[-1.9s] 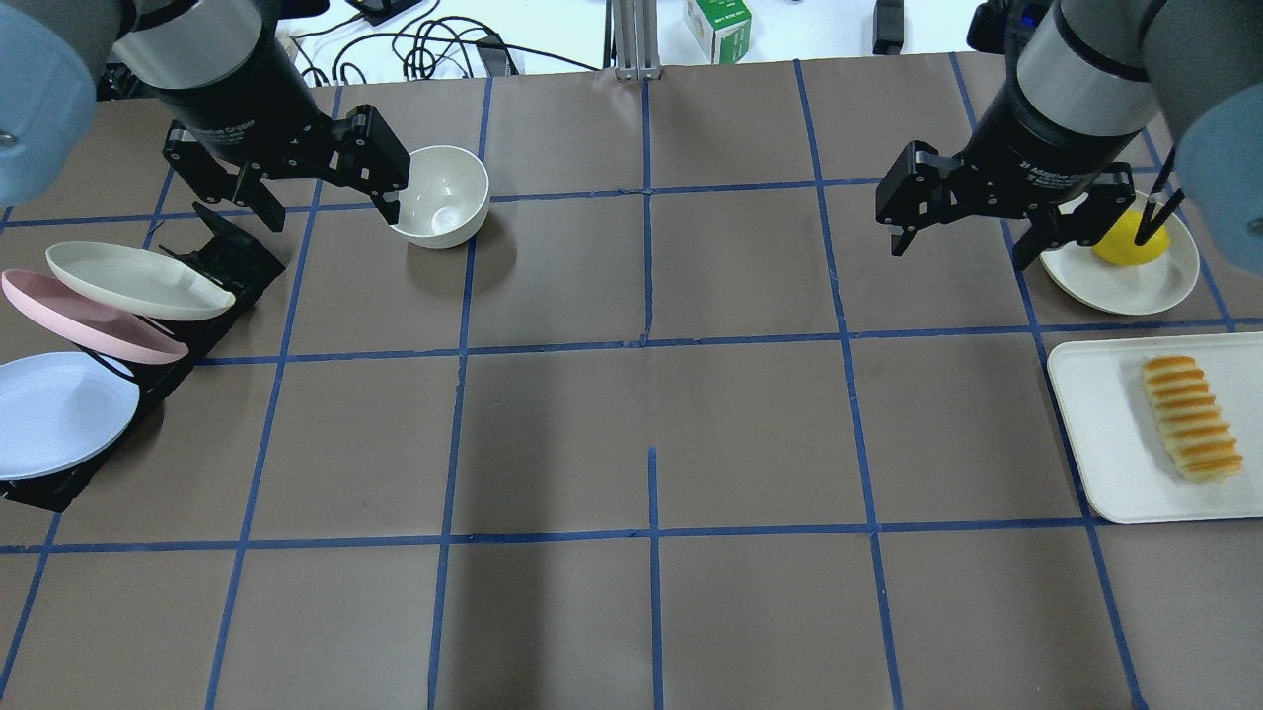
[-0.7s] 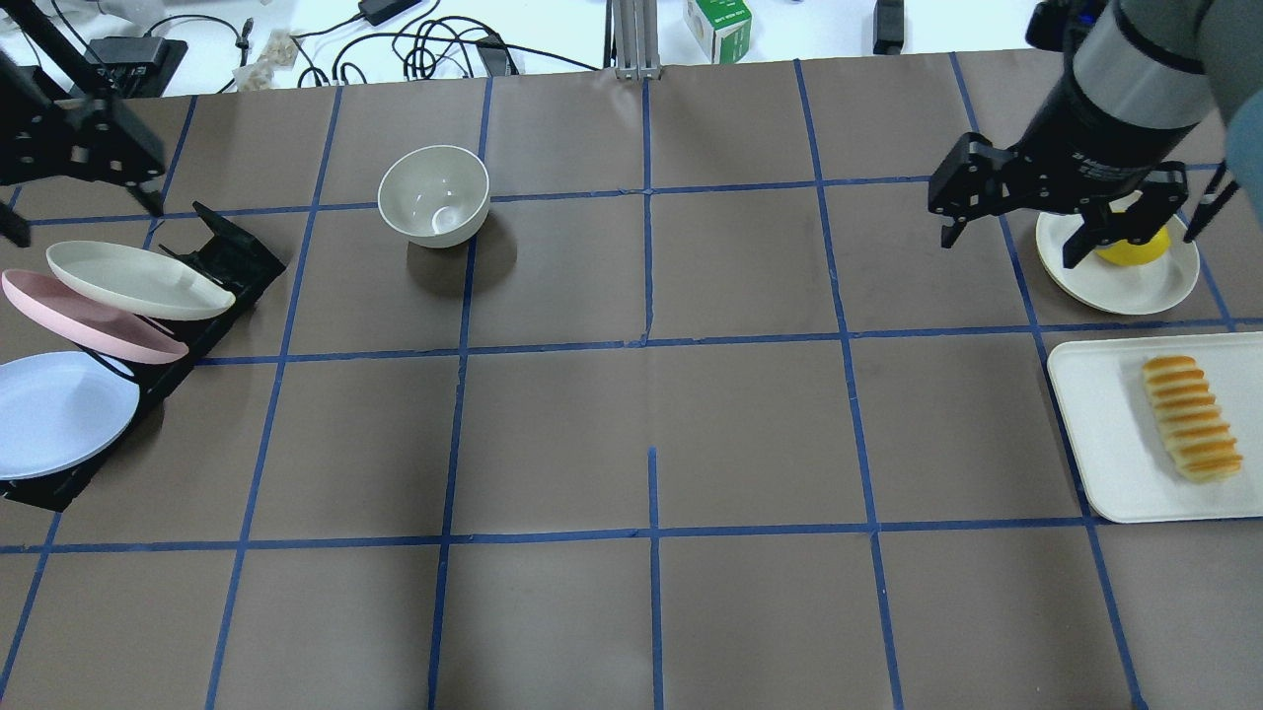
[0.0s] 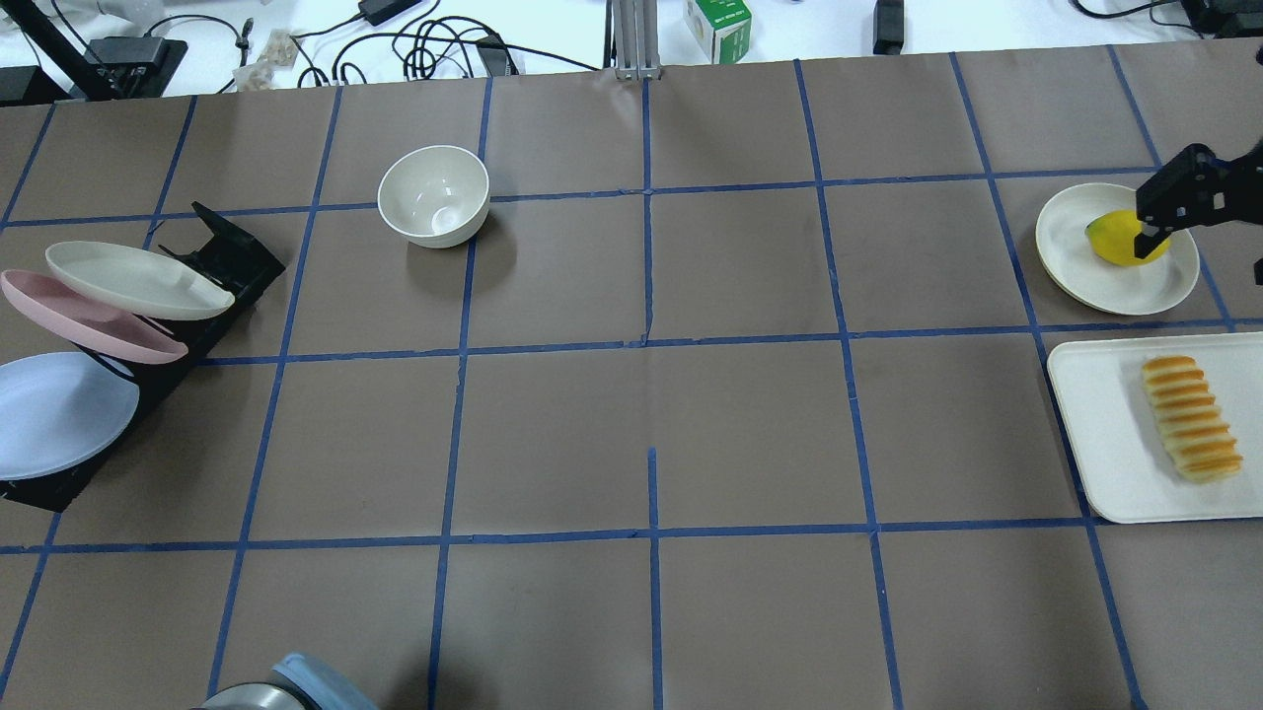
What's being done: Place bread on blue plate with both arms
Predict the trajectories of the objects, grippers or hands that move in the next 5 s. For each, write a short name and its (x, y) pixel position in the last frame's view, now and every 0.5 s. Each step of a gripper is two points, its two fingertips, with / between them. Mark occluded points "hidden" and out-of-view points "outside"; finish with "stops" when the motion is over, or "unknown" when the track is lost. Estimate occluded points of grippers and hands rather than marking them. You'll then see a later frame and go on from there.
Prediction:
blue plate: (53, 414) (53, 414) (53, 414) (53, 414) (53, 414) (53, 414) (50, 407) (51, 405) (26, 431) (192, 375) (363, 318)
ridged golden bread: (1192, 416) (1192, 416) (1192, 416) (1192, 416) (1192, 416) (1192, 416) (1192, 416) (1192, 416) (1192, 416) (1197, 400) (1202, 384)
robot's left gripper: outside outside outside outside outside outside outside outside outside outside (221, 353)/(221, 353)
robot's right gripper: (1142, 251)/(1252, 276) (1233, 288)/outside (1239, 310)/outside (1215, 324)/outside (1187, 359)/outside (1163, 380)/(1250, 385) (1154, 389)/(1237, 394) (1150, 393)/(1231, 398) (1154, 404)/(1234, 409) (1161, 411)/(1224, 416) (1193, 404)/(1205, 405)

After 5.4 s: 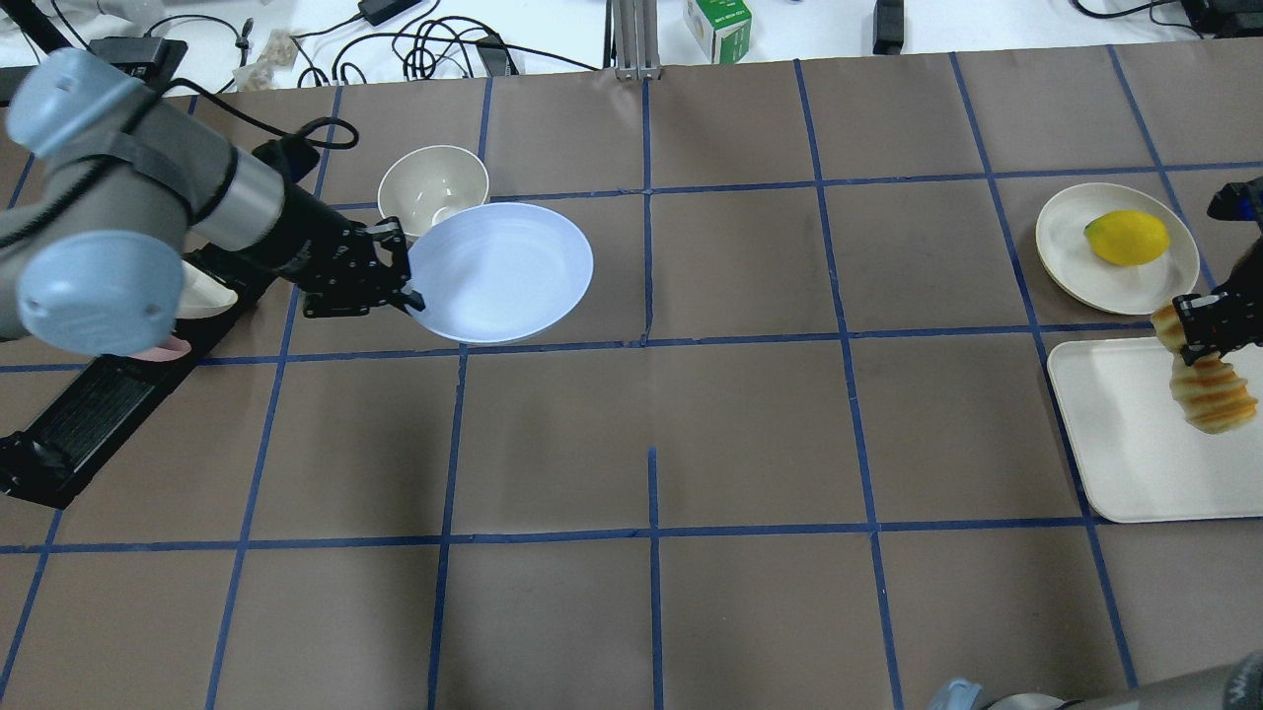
blue plate: (497, 272) (612, 292) (663, 325) (666, 335) stops
ridged golden bread: (1206, 371) (1114, 318) (984, 302) (856, 311) (770, 321) (701, 332) (647, 343) (653, 350) stops
robot's left gripper: (416, 309)/(416, 309) (556, 321)/(556, 321) (598, 355)/(598, 355) (559, 325)/(591, 303) (420, 258)/(497, 232) (301, 231)/(399, 226) (280, 234)/(383, 231) (281, 242)/(382, 240) stops
robot's right gripper: (1189, 361)/(1202, 362) (1116, 295)/(1126, 295) (972, 284)/(982, 285) (845, 293)/(854, 295) (732, 291)/(741, 292) (662, 311)/(670, 313) (642, 327)/(650, 329) (652, 342)/(659, 343) (641, 339)/(668, 344) (626, 329)/(686, 341) (667, 267)/(741, 283)

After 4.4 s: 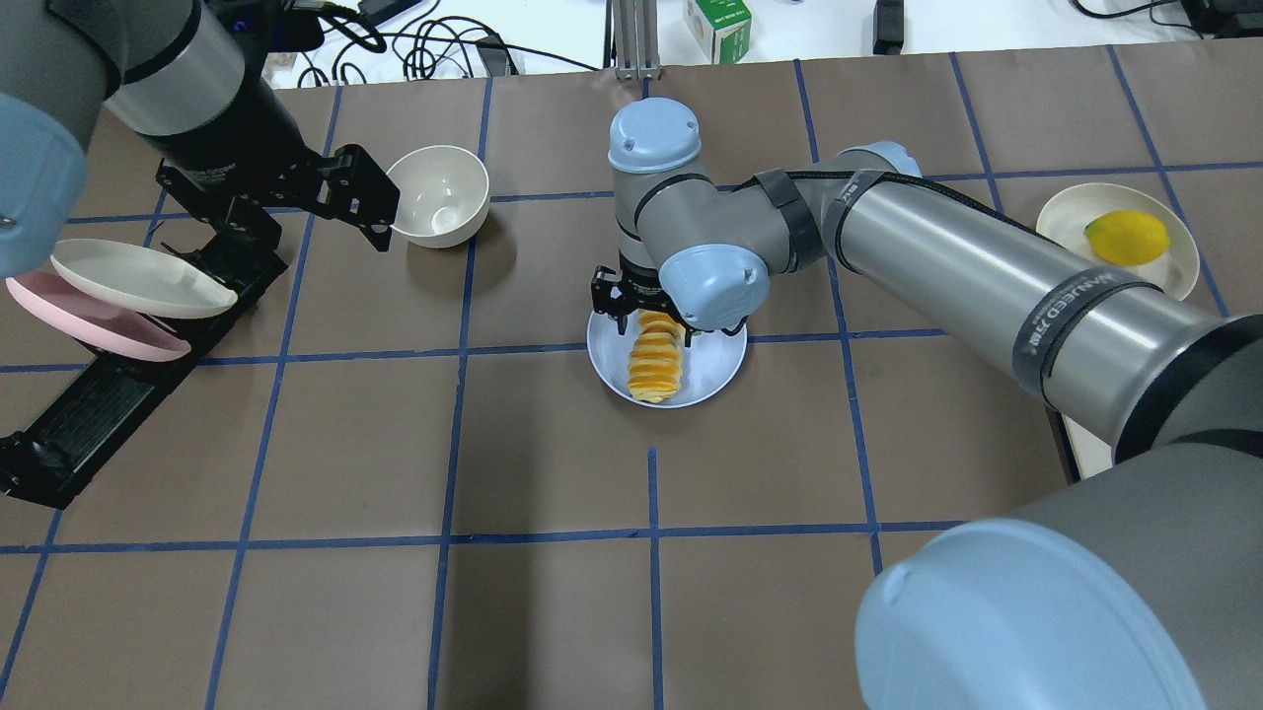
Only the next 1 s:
robot's right gripper: (626, 331)/(686, 342) (650, 279)/(722, 295) (788, 212)/(876, 226)

